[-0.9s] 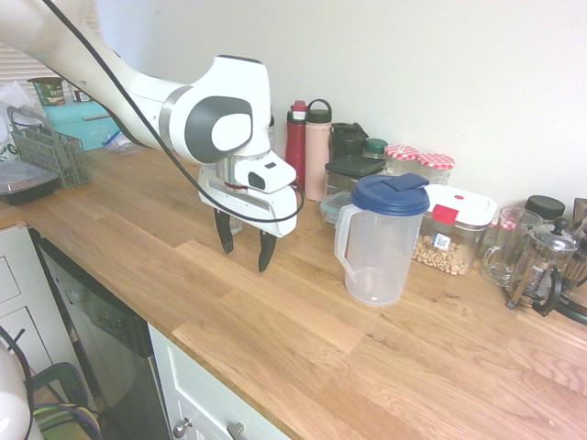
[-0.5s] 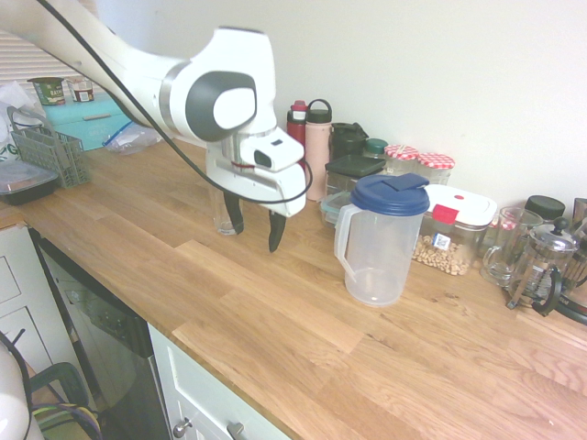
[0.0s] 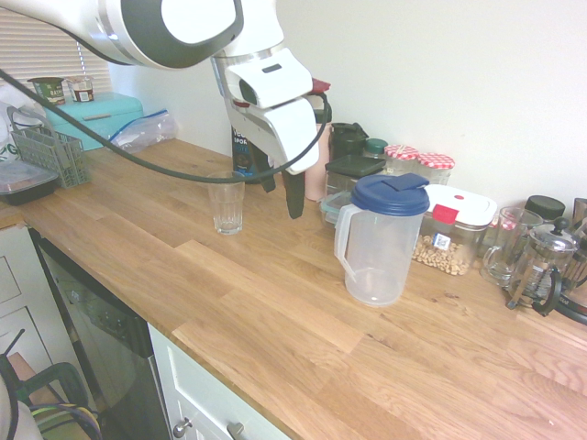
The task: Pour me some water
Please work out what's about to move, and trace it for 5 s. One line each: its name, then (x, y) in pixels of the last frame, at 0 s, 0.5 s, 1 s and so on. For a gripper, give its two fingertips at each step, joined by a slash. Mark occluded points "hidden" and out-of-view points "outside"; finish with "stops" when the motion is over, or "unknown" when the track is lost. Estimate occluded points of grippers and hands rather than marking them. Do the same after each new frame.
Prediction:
clear plastic pitcher with blue lid: (382, 238) (382, 238) (382, 238) (382, 238) (382, 237) (383, 236) (378, 231) (354, 216) (316, 207) (277, 198) (252, 190)
gripper: (303, 210)/(279, 186) (341, 224)/(314, 198) (367, 232)/(337, 209) (374, 239)/(345, 216) (369, 237)/(349, 222) (362, 233)/(355, 228) (359, 230)/(356, 228) (326, 200)/(321, 198) (281, 178)/(276, 177) (253, 169)/(248, 170) (265, 165)/(261, 167)

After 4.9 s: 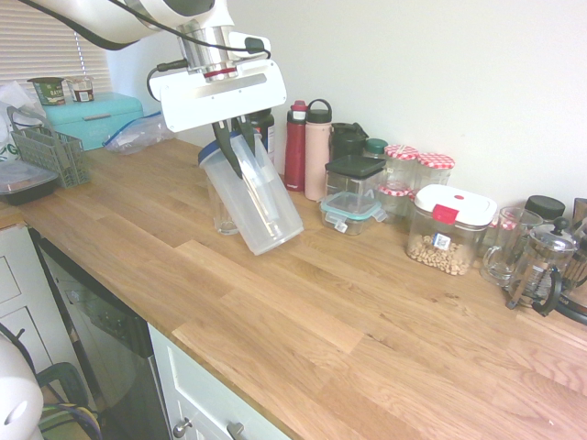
clear plastic pitcher with blue lid: (249, 192) (259, 186) (266, 181) (268, 177) (276, 167) (313, 155) (333, 172) (346, 197) (349, 212) (349, 222) (349, 233)
gripper: (258, 168)/(254, 169) (267, 163)/(264, 165) (270, 149)/(266, 151) (271, 146)/(267, 148) (279, 137)/(275, 140) (319, 123)/(314, 124) (345, 170)/(339, 170) (347, 207)/(341, 205) (343, 212)/(338, 210) (335, 225)/(330, 223) (336, 239)/(331, 238)

